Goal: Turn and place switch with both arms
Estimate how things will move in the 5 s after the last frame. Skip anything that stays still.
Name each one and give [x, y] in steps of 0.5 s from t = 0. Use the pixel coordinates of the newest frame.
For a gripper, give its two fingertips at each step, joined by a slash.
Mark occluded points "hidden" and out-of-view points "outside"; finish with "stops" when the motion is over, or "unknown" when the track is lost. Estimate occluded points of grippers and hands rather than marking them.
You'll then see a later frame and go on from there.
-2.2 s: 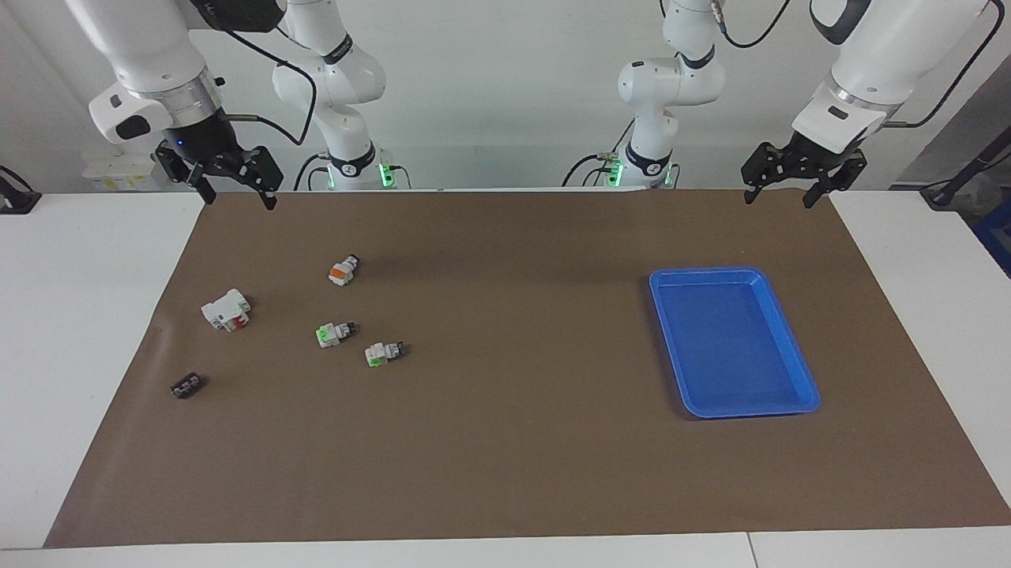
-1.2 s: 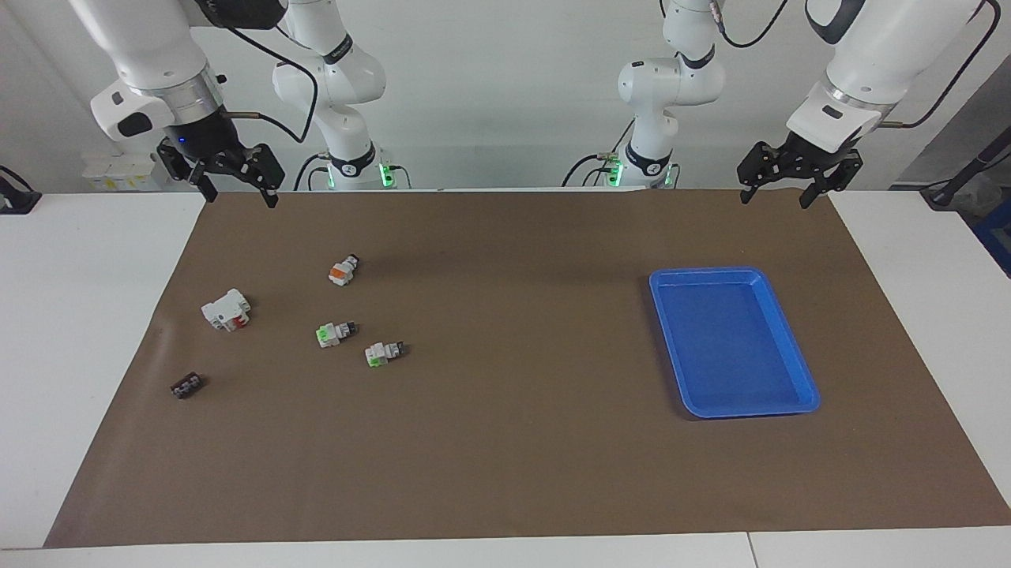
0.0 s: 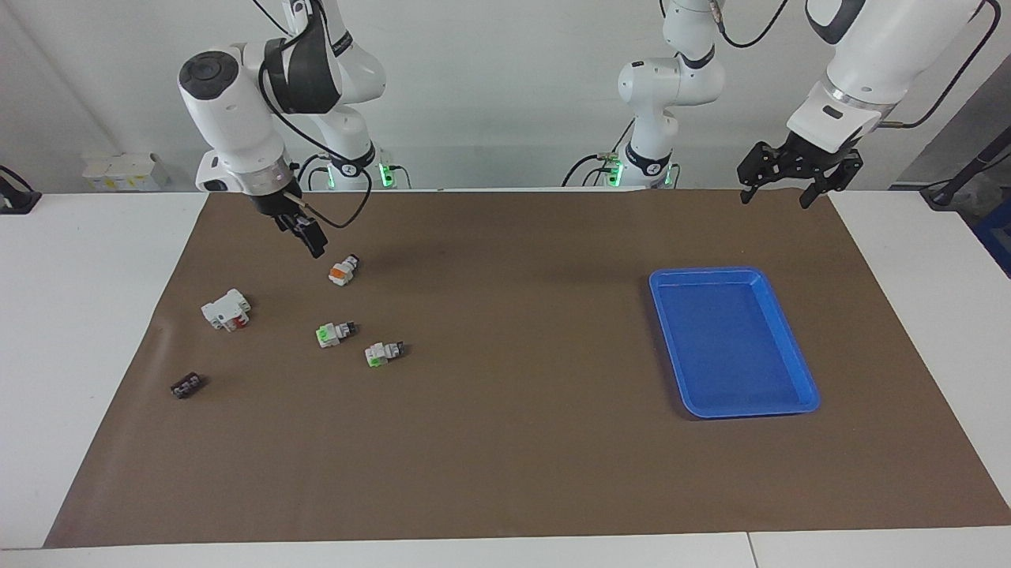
white switch with orange tab and black knob: [343, 271] [343, 271] [343, 271] [343, 271] [350, 270] [374, 260] [427, 238] [483, 209] [529, 197] stops
robot's left gripper: [748, 199]/[803, 203] [747, 199]/[802, 203] [747, 199]/[802, 203] [746, 199]/[801, 203] [745, 198]/[800, 202] [734, 197]/[788, 202] [688, 193]/[735, 196] [627, 189]/[657, 185] [578, 179]/[597, 171] [565, 192]/[576, 186] [549, 195]/[558, 192]
robot's right gripper: [288, 231]/[319, 256] [321, 254]/[344, 280] [329, 259]/[349, 284] [333, 261]/[350, 284] [345, 271]/[351, 283] [369, 260]/[373, 276] [432, 239]/[434, 257] [484, 207]/[485, 227] [531, 196]/[532, 215] stops

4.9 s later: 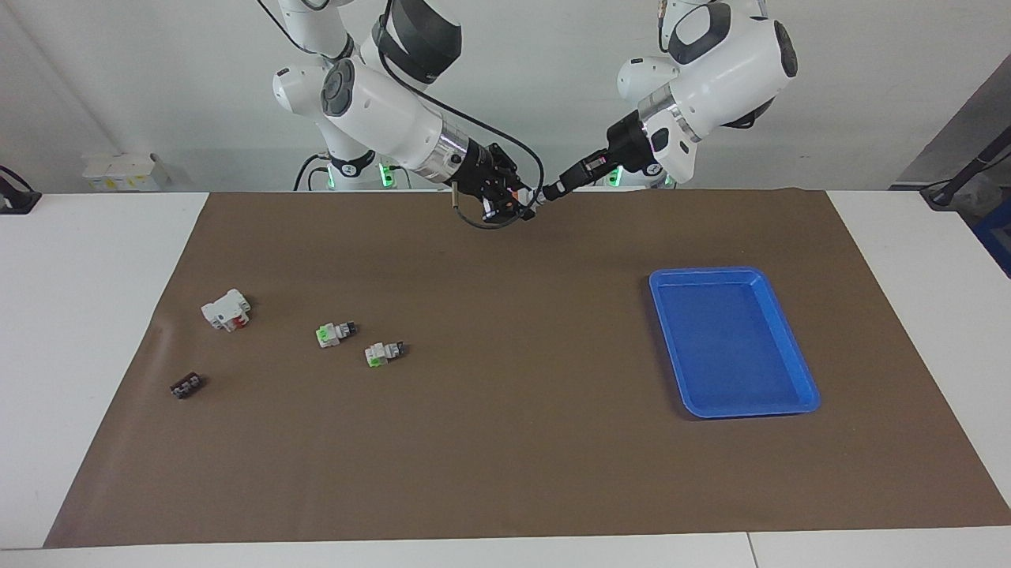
white switch with orange tab and black knob: [531, 197] [531, 197] [531, 197] [531, 197] [531, 197] [531, 194] [532, 192] [532, 191] [533, 192] [539, 197] [565, 208]
robot's left gripper: [550, 195]/[559, 192] [548, 191]/[554, 189] [550, 196]/[554, 195] [547, 194]/[550, 194] [546, 191]/[550, 194] [546, 185]/[550, 189] [549, 181]/[552, 185] [551, 180]/[554, 185] [551, 180]/[554, 185] [555, 177]/[558, 182] [578, 192]/[581, 197]
robot's right gripper: [531, 196]/[532, 216] [531, 196]/[532, 216] [531, 196]/[532, 216] [530, 197]/[531, 216] [530, 195]/[532, 214] [531, 191]/[533, 210] [533, 188]/[535, 207] [534, 187]/[536, 206] [535, 187]/[537, 206] [522, 181]/[526, 218] [467, 178]/[481, 214]

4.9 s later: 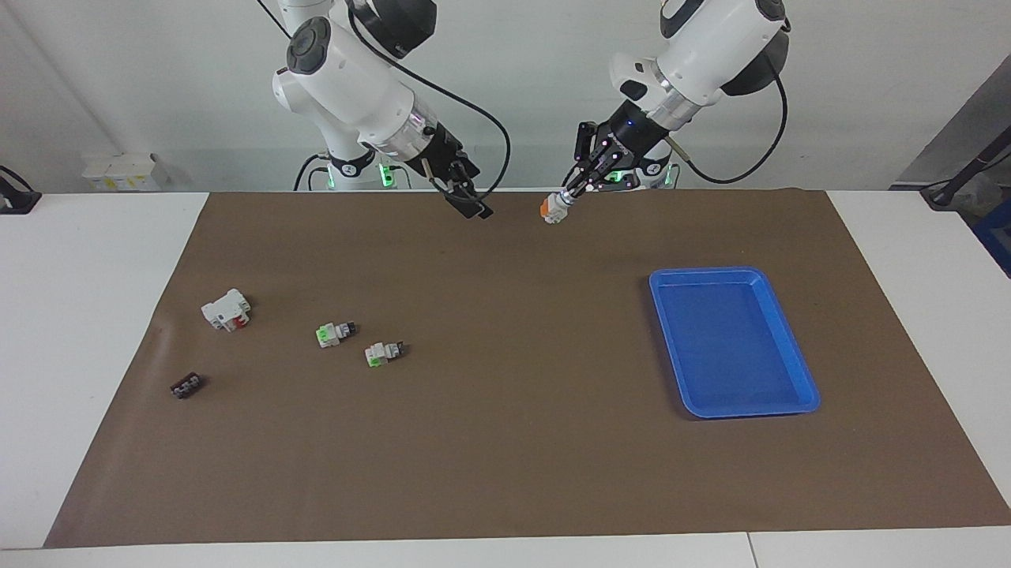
white switch with orange tab and black knob: [558, 205] [621, 227] [683, 249] [692, 275] [695, 295] [695, 304] stops
robot's left gripper: [574, 190]/[577, 194] [619, 213]/[623, 217] [692, 232]/[697, 235] [701, 260]/[705, 263] [704, 284]/[709, 286] [709, 294]/[715, 297] [702, 280]/[736, 296] [710, 241]/[760, 251] [735, 203]/[791, 209] [744, 183]/[801, 187] [744, 171]/[800, 173]
robot's right gripper: [476, 177]/[488, 214] [377, 210]/[402, 237] [262, 235]/[305, 249] [210, 200]/[264, 208] [220, 200]/[274, 208] stops

